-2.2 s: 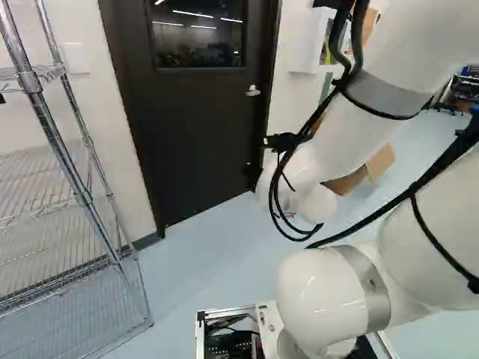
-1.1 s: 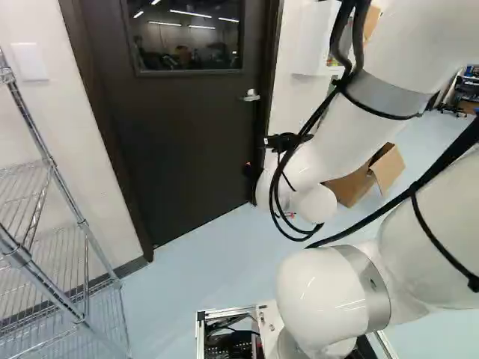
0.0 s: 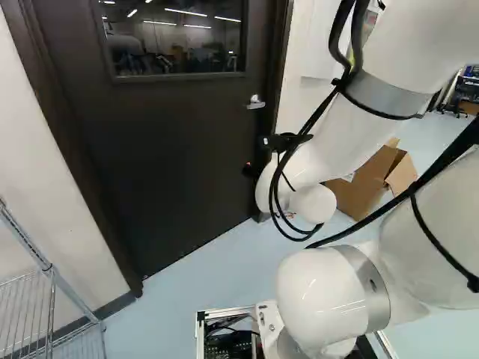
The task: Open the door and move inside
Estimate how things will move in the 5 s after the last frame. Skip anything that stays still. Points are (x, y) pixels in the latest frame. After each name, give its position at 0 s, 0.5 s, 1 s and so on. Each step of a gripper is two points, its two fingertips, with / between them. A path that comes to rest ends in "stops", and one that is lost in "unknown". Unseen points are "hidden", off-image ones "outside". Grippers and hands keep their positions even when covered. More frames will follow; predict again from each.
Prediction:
dark door with window and lever handle: (167, 111) (159, 115) (152, 119) stops
robot's right gripper: (248, 163)/(280, 161) (248, 163)/(280, 161) (248, 163)/(280, 161) (248, 162)/(280, 161) (248, 151)/(280, 150) (250, 139)/(282, 138) (246, 127)/(276, 124) (237, 116)/(266, 111) (229, 104)/(257, 101) (228, 102)/(256, 98) (228, 108)/(255, 104)

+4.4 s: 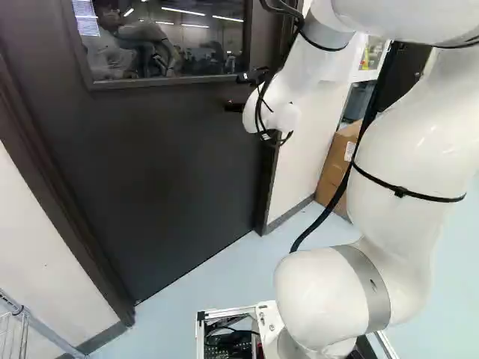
dark door with window and lever handle: (152, 119) (152, 119) (152, 119) (152, 119) (150, 119) (149, 118) (147, 118) (144, 117) (139, 115) (134, 114) (130, 112)
robot's right gripper: (228, 102)/(255, 98) (228, 106)/(255, 102) (228, 114)/(254, 110) (228, 122)/(253, 118) (228, 129)/(253, 125) (228, 136)/(252, 132) (228, 136)/(252, 133) (225, 132)/(249, 129) (220, 128)/(243, 127) (211, 126)/(234, 124) (203, 125)/(225, 122)

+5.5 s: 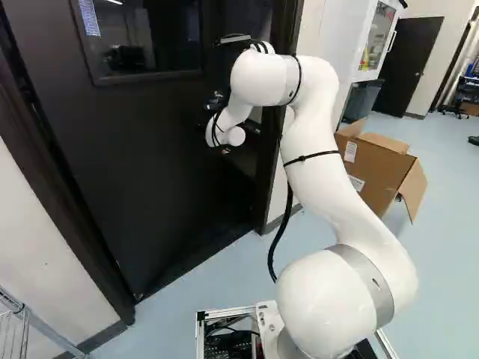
dark door with window and lever handle: (127, 111) (127, 111) (127, 111) (127, 111) (127, 111) (127, 111) (127, 111) (127, 111) (128, 111) (132, 111) (151, 108)
robot's right gripper: (199, 125)/(221, 122) (200, 126)/(223, 123) (204, 128)/(227, 126) (210, 130)/(234, 130) (215, 133)/(240, 134) (220, 136)/(246, 138) (223, 140)/(251, 140) (226, 142)/(254, 141) stops

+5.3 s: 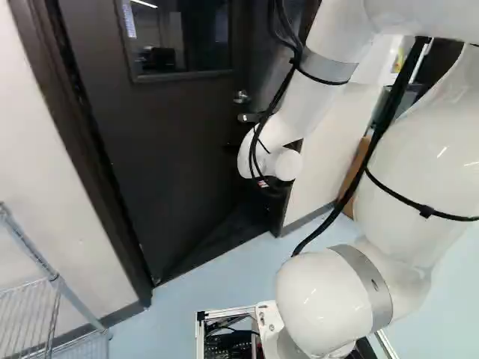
dark door with window and lever handle: (162, 106) (230, 102) (223, 106) (200, 111) (203, 111) (217, 109) (206, 111) (206, 111) (197, 110) (186, 110) (177, 109)
robot's right gripper: (227, 143)/(256, 142) (227, 143)/(256, 142) (227, 143)/(256, 142) (227, 143)/(256, 142) (227, 143)/(256, 142) (227, 143)/(256, 142) (227, 143)/(256, 142) (228, 141)/(256, 142) (225, 137)/(252, 139) (215, 134)/(242, 136) (205, 131)/(232, 133)

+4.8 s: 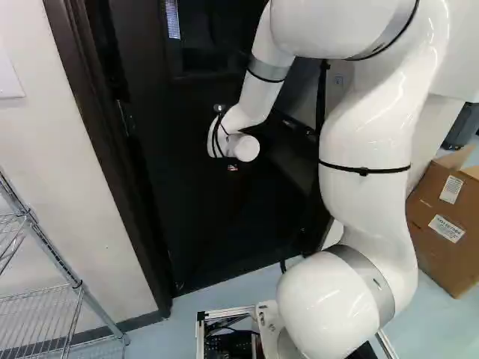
dark door with window and lever handle: (180, 109) (172, 109) (164, 110) (155, 111) (147, 112) (143, 115) (140, 117) (137, 118) (134, 120) stops
robot's right gripper: (209, 132)/(236, 134) (199, 130)/(226, 132) (189, 129)/(215, 129) (178, 129)/(204, 128) (170, 130)/(196, 128) (161, 132)/(188, 128) (157, 133)/(183, 128) (154, 135)/(180, 128) (150, 138)/(175, 129) (147, 140)/(172, 129) (147, 140)/(172, 129)

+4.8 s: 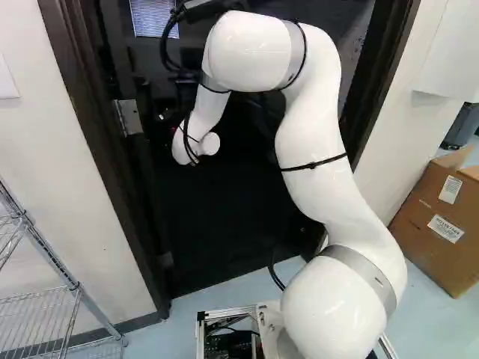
robot's right gripper: (147, 140)/(172, 129) (150, 140)/(174, 129) (158, 138)/(183, 129) (167, 136)/(192, 129) (176, 135)/(201, 129) (187, 136)/(213, 132) (199, 138)/(226, 134) (212, 139)/(240, 137) (225, 140)/(253, 140) stops

